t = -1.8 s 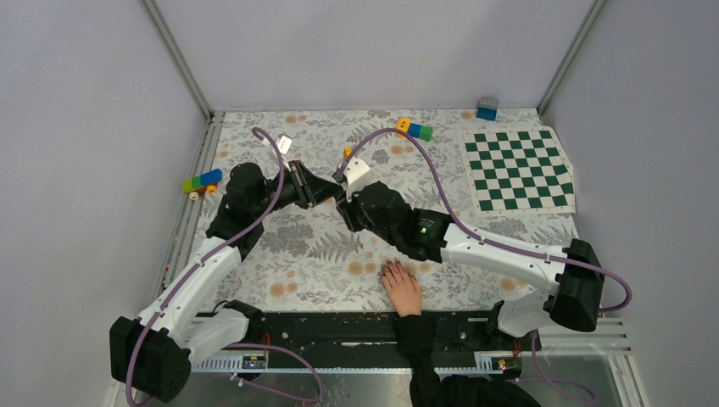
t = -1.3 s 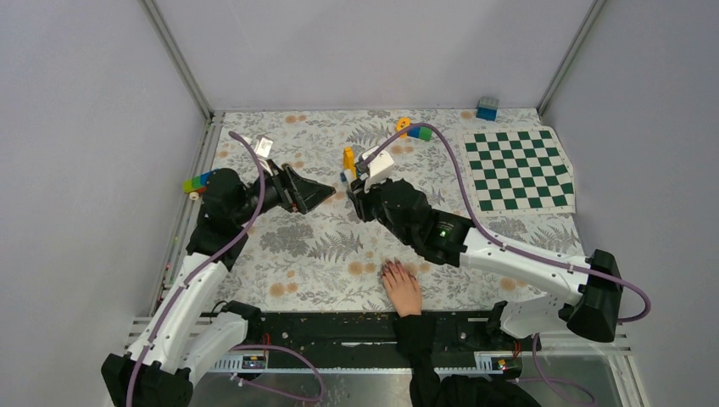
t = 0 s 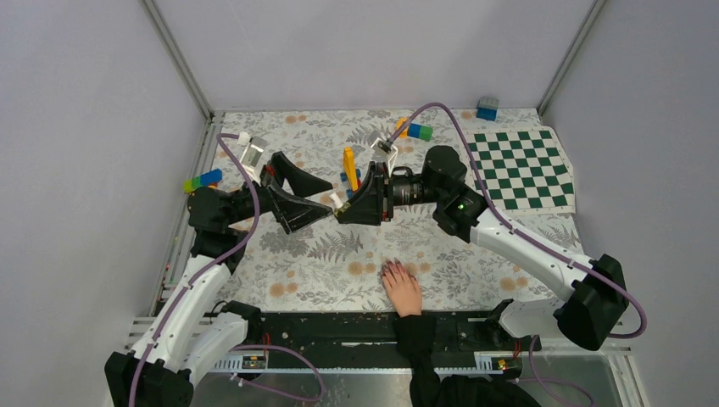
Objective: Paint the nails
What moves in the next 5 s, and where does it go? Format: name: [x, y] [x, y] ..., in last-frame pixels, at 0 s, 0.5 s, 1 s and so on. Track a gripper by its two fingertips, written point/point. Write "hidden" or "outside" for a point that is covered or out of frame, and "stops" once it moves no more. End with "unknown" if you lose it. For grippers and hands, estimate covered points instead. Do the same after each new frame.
yellow nail polish bottle: [343, 208] [338, 208] [336, 210] [335, 206] [333, 200] [330, 198] [325, 197] [322, 197] hidden [344, 179] [336, 204]
white brush cap: [336, 199] [332, 198] [334, 200] [335, 197] [334, 191] [331, 187] [326, 185] [327, 181] [341, 173] [340, 169] [329, 194]
robot's left gripper: [332, 184]/[332, 207] [337, 191]/[335, 210] [337, 196]/[337, 199] [337, 193]/[338, 195] [335, 186]/[336, 187] [330, 184]/[333, 184] [329, 183]/[331, 183] [327, 181]/[331, 181] [313, 178]/[331, 186] [316, 176]/[329, 195] [324, 181]/[329, 203]
robot's right gripper: [338, 218]/[338, 212] [333, 217]/[333, 212] [333, 220]/[332, 215] [332, 215]/[334, 209] [329, 206]/[335, 200] [326, 201]/[333, 196] [326, 199]/[334, 193] [324, 195]/[332, 190] [337, 183]/[346, 179] [337, 186]/[341, 181] [331, 214]/[331, 208]

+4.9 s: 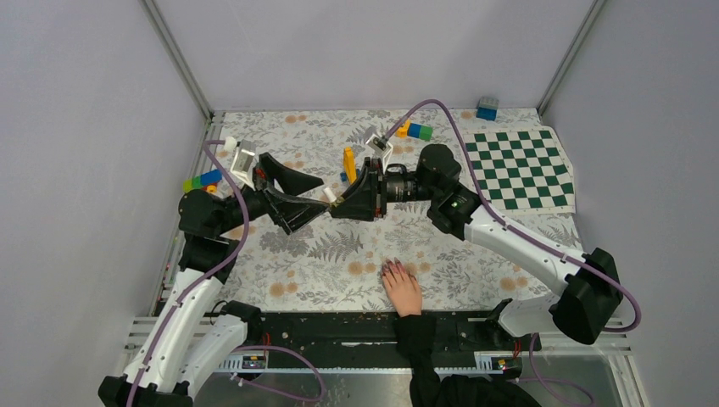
yellow nail polish bottle: [336, 203] [334, 205] [332, 202] [330, 200] [328, 194] hidden hidden hidden [341, 182] [336, 201] [334, 207]
white brush cap: [329, 193] [326, 196] [326, 193] [327, 190] [326, 184] hidden hidden hidden [342, 172] [330, 191] [327, 197]
robot's left gripper: [323, 180]/[329, 202] [329, 187]/[330, 199] [329, 190]/[330, 193] [329, 184]/[330, 186] [328, 180]/[329, 182] [321, 173]/[323, 174] [321, 174]/[325, 176] [312, 174]/[328, 185] [317, 175]/[329, 193] [326, 178]/[331, 199] [331, 188]/[329, 205]
robot's right gripper: [331, 212]/[331, 207] [328, 214]/[328, 209] [327, 214]/[326, 209] [326, 206]/[329, 200] [324, 200]/[331, 194] [321, 191]/[328, 184] [322, 190]/[329, 184] [335, 186]/[343, 180] [336, 188]/[342, 182] [330, 213]/[331, 207] [329, 219]/[329, 213]

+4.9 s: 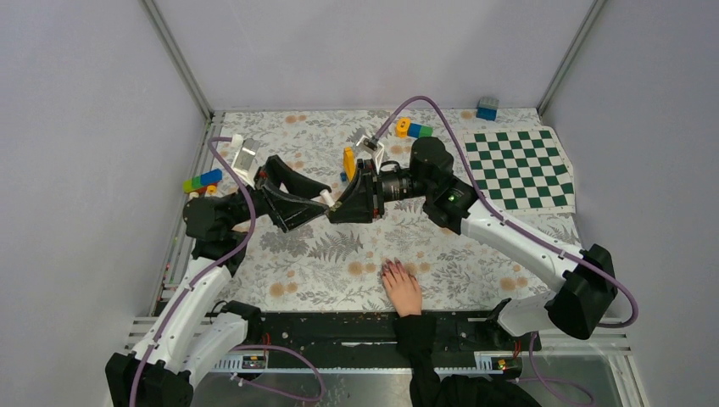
yellow nail polish bottle: [335, 207] [332, 210] [333, 205] [329, 199] [324, 199] [321, 200] [323, 200] [335, 197] [337, 203] [336, 212] [337, 216]
white brush cap: [327, 197] [330, 200] [331, 195] [330, 190] hidden hidden hidden [342, 187] [338, 193] [332, 202] [330, 206]
robot's left gripper: [331, 187]/[329, 205] [334, 195]/[334, 199] [334, 190]/[335, 192] [330, 185]/[332, 186] [324, 185]/[327, 186] [319, 188]/[322, 188] [316, 184]/[326, 186] [305, 181]/[323, 186] [302, 175]/[321, 188] [326, 180]/[331, 200] [336, 193]/[336, 214]
robot's right gripper: [329, 218]/[329, 213] [329, 221]/[328, 215] [328, 214]/[329, 208] [326, 206]/[332, 200] [324, 205]/[331, 199] [320, 208]/[327, 202] [323, 208]/[330, 202] [330, 203]/[338, 197] [343, 205]/[348, 200] [332, 226]/[333, 220] [331, 227]/[332, 221]

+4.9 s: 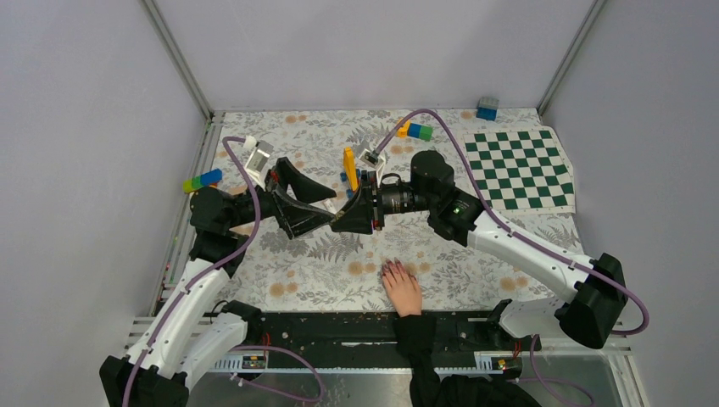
yellow nail polish bottle: [337, 216] [336, 216] [335, 217] [336, 216] [335, 208] [333, 204] [334, 205] [336, 206] hidden [393, 189] [415, 196]
white brush cap: [330, 206] [331, 205] [331, 205] [333, 205] [334, 198] [334, 193] [333, 189] [332, 189] [331, 193] [327, 194] [339, 197]
robot's left gripper: [336, 192]/[336, 214] [337, 196]/[336, 213] [337, 199]/[337, 208] [337, 200]/[337, 203] [335, 191]/[336, 193] [333, 188]/[336, 189] [330, 185]/[332, 186] [329, 184]/[332, 185] [329, 188]/[332, 188] [325, 186]/[328, 186] [339, 191]/[342, 191]
robot's right gripper: [331, 227]/[332, 220] [331, 227]/[332, 221] [331, 227]/[332, 221] [331, 227]/[332, 221] [329, 215]/[333, 209] [332, 209]/[339, 203] [334, 210]/[342, 204] [335, 209]/[343, 203] [345, 199]/[353, 194] [384, 192]/[393, 189] [414, 200]/[422, 198]

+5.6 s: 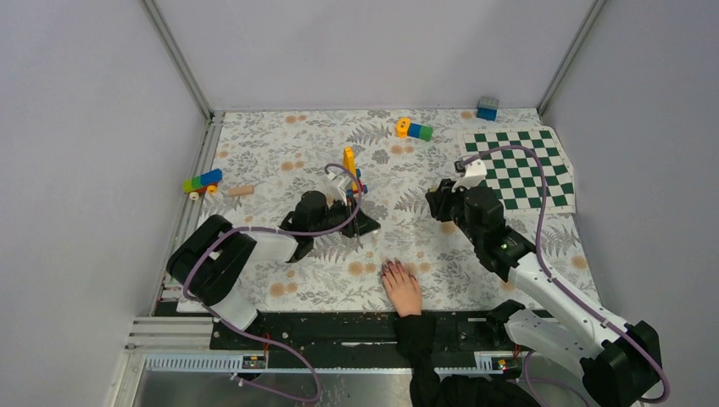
white brush cap: [375, 230] [381, 239] [382, 255] [383, 253] [383, 254] [384, 255] [385, 254] [386, 253] [386, 252] [385, 250] [381, 250]
robot's left gripper: [377, 222]/[379, 223] [384, 234]/[386, 235] [383, 248]/[385, 250] [384, 246]/[386, 247] [384, 247]/[386, 249] [384, 247]/[386, 249] [385, 247]/[388, 248] [386, 246]/[389, 247] [386, 245]/[389, 246] [385, 243]/[388, 244] [379, 246]/[382, 248]

